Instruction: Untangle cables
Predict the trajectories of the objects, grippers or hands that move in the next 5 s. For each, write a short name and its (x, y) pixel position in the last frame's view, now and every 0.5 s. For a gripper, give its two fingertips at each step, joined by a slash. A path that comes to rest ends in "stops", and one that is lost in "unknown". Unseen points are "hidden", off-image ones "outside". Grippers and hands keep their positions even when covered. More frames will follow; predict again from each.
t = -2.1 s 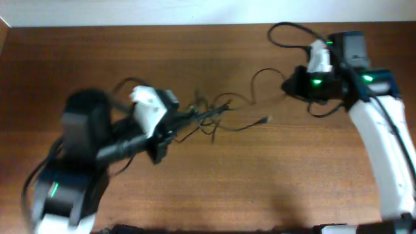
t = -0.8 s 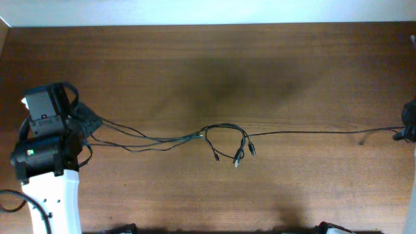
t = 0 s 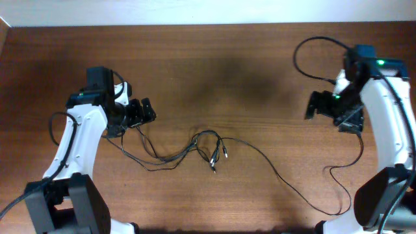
black cable with silver plug: (168, 150) (172, 146) (178, 150) (182, 153) (182, 151) (182, 145) (182, 138) (182, 134) stops
thin black cable: (181, 153) (183, 150) (188, 153) (192, 156) (191, 156) (189, 150) (187, 144) (187, 139) (188, 136) stops
robot's left gripper: (129, 127)/(156, 116) (151, 113)/(170, 107) (189, 127)/(204, 124) (195, 143)/(210, 138) (194, 147)/(213, 142) (204, 150)/(204, 150) (212, 137)/(212, 137) (211, 126)/(211, 126) stops
robot's right gripper: (305, 118)/(336, 129) (254, 124)/(270, 130) (235, 140)/(248, 151) (225, 140)/(234, 146) (219, 145)/(227, 151) (220, 147)/(228, 153) (212, 150)/(221, 162) (218, 129)/(226, 147) (219, 124)/(224, 140) (220, 122)/(224, 135) (223, 129)/(225, 135)

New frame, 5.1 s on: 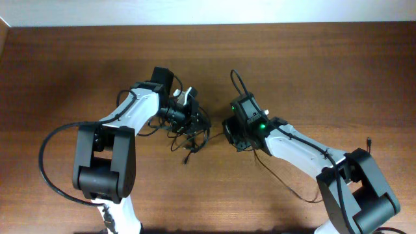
long black cable: (281, 170) (287, 166) (291, 164) (290, 170) (286, 170) (285, 170) (286, 171) (286, 171) (290, 167) (287, 170) (292, 172)
black cable with silver plug: (183, 131) (186, 131) (188, 131) (183, 138) (188, 145) (194, 147) (197, 148) (198, 148) (193, 133) (171, 134) (176, 139)
thin black cable: (190, 136) (194, 135) (198, 136) (195, 143) (198, 148) (203, 152) (205, 152) (205, 152) (207, 139) (192, 141) (195, 144)
robot's left gripper: (210, 126)/(210, 126) (211, 126)/(211, 126) (195, 130)/(216, 119) (167, 114)/(196, 114) (166, 127)/(194, 130) (185, 145)/(209, 136) (198, 143)/(211, 143) (209, 147)/(209, 147) (187, 120)/(187, 120) (127, 126)/(127, 126) (123, 131)/(152, 118)
robot's right gripper: (225, 131)/(225, 132) (250, 130)/(250, 130) (260, 138)/(260, 138) (253, 155)/(253, 155) (243, 151)/(243, 151) (243, 151)/(243, 151) (249, 151)/(249, 151) (249, 151)/(249, 152) (263, 153)/(263, 153) (265, 154)/(265, 154) (280, 158)/(280, 158)

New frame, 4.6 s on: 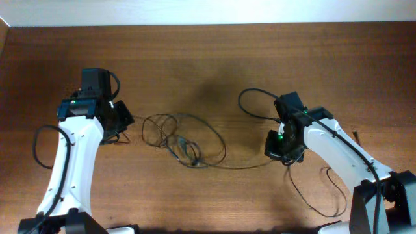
long black cable: (286, 170) (294, 173) (294, 173) (294, 173) (295, 173) (294, 173) (292, 165) stops
black cable with silver plug: (166, 135) (179, 140) (187, 142) (188, 142) (191, 142) (194, 142) (187, 142) (188, 143) (187, 141) (186, 139) (187, 137)
thin black cable: (188, 142) (197, 144) (203, 148) (203, 148) (207, 150) (209, 151) (208, 147) (211, 148) (211, 145) (211, 141) (214, 138)
robot's left gripper: (121, 127)/(121, 127) (142, 127)/(159, 123) (189, 144)/(200, 145) (200, 146)/(200, 146) (207, 150)/(207, 150) (207, 149)/(207, 149) (196, 124)/(200, 125) (204, 126)/(212, 126) (225, 142)/(235, 143) (233, 146)/(233, 146) (198, 122)/(198, 122)
robot's right gripper: (271, 157)/(271, 157) (279, 158)/(279, 158) (261, 156)/(280, 164) (258, 161)/(273, 167) (245, 160)/(260, 167) (257, 165)/(257, 165) (248, 152)/(248, 152) (244, 146)/(244, 146) (259, 151)/(259, 151) (259, 151)/(259, 151) (274, 153)/(274, 153)

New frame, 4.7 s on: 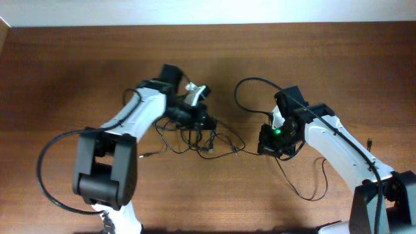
long black cable: (292, 162) (294, 162) (295, 162) (298, 146) (317, 101) (358, 72) (381, 70) (367, 60) (354, 79) stops
black cable with silver plug: (185, 138) (188, 136) (190, 134) (194, 133) (197, 134) (195, 136) stops
thin black cable: (211, 139) (216, 137) (220, 136) (223, 132) (222, 133) (220, 139) stops
robot's left gripper: (216, 128)/(216, 128) (196, 120)/(196, 120) (181, 119)/(196, 120) (201, 126)/(218, 128) (200, 127)/(211, 128) (194, 126)/(207, 126) (194, 126)/(208, 125) (194, 125)/(209, 125) (187, 126)/(211, 126) (132, 118)/(163, 110) (150, 123)/(150, 123)
robot's right gripper: (259, 152)/(259, 152) (266, 158)/(266, 158) (260, 159)/(260, 159) (294, 135)/(294, 135) (306, 81)/(306, 81) (387, 39)/(387, 39) outside (351, 30)/(365, 45) (340, 64)/(355, 75) (267, 95)/(280, 97) (255, 132)/(264, 131)

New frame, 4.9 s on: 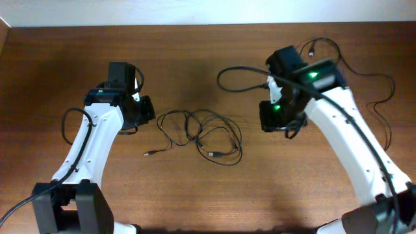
black cable with silver plug: (192, 136) (192, 136) (192, 136) (192, 136) (192, 136) (192, 136) (193, 137) (193, 136) (156, 104) (127, 117) (170, 130)
thin black cable: (218, 139) (218, 139) (218, 139) (218, 139) (218, 139) (218, 140) (220, 142) (227, 140) (224, 129) (221, 138) (218, 138)
robot's left gripper: (145, 119)/(145, 119) (163, 134)/(169, 133) (167, 139)/(167, 139) (167, 138)/(167, 138) (166, 139)/(168, 138) (166, 139)/(168, 138) (163, 139)/(171, 137) (167, 139)/(167, 139) (114, 94)/(114, 94) (82, 103)/(82, 103) (154, 119)/(154, 119)
robot's right gripper: (262, 128)/(273, 128) (236, 142)/(252, 141) (221, 149)/(228, 148) (202, 144)/(220, 143) (197, 132)/(208, 136) (197, 134)/(209, 138) (199, 140)/(199, 140) (241, 136)/(241, 136) (281, 132)/(281, 132) (301, 139)/(301, 139) (269, 146)/(270, 146)

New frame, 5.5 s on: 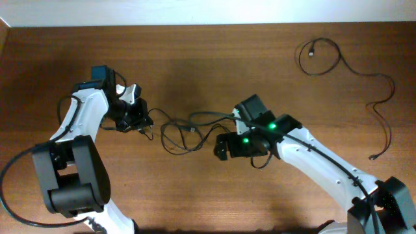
black cable with silver plug: (168, 130) (168, 132) (168, 133) (172, 139) (172, 144) (171, 143) (175, 148) (179, 150) (175, 125) (131, 96) (128, 102)
thin black cable: (211, 138) (219, 139) (228, 140) (211, 144) (213, 159) (217, 156) (216, 157) (217, 157) (217, 153) (210, 150) (200, 155)
robot's left gripper: (153, 124)/(153, 124) (152, 124)/(153, 124) (152, 124)/(153, 124) (152, 124)/(153, 124) (143, 130)/(163, 121) (161, 140)/(189, 136) (173, 164)/(183, 163) (179, 156)/(193, 156) (188, 155)/(188, 155) (69, 41)/(69, 41) (139, 45)/(139, 45)
robot's right gripper: (217, 152)/(244, 149) (167, 150)/(190, 137) (177, 152)/(177, 152) (219, 123)/(219, 123) (227, 150)/(227, 150) (215, 155)/(241, 158) (214, 151)/(236, 157) (214, 151)/(236, 157) (217, 152)/(235, 157) (219, 153)/(234, 158) (207, 156)/(227, 157)

